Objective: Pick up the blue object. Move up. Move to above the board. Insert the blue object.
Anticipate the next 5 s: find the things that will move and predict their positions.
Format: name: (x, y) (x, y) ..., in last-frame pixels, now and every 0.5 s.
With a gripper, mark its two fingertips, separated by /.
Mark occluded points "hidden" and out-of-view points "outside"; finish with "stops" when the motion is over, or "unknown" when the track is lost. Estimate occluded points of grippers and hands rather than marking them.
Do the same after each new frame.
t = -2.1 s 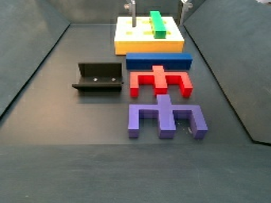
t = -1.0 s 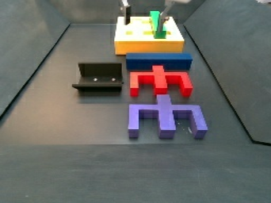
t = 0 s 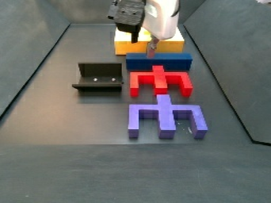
blue rectangular bar: (159, 61) (159, 61) (159, 61) (159, 61) (159, 61) (159, 61) (159, 61) (159, 61) (159, 61) (158, 60) (159, 54)
gripper: (134, 42)/(149, 55) (138, 42)/(146, 56) (139, 47)/(142, 62) (137, 51)/(139, 66) (140, 54)/(141, 69) (143, 55)/(143, 70) (145, 56)/(146, 71) (145, 61)/(145, 68) (145, 60)/(145, 67) (145, 60)/(145, 67) (145, 56)/(145, 63)

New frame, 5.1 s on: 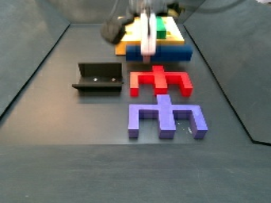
blue rectangular bar: (159, 53) hidden hidden hidden hidden hidden hidden hidden hidden hidden (136, 3)
gripper: (145, 53)/(145, 59) (147, 21)/(148, 26) outside outside outside outside outside outside outside outside (130, 3)/(141, 5)

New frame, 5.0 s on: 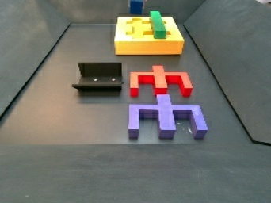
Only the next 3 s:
blue rectangular bar: (136, 3) (139, 12) (139, 16) (139, 20) (139, 25) stops
gripper: (130, 3)/(141, 5) (132, 16)/(142, 17) (133, 26)/(143, 26) (133, 29)/(143, 29) stops

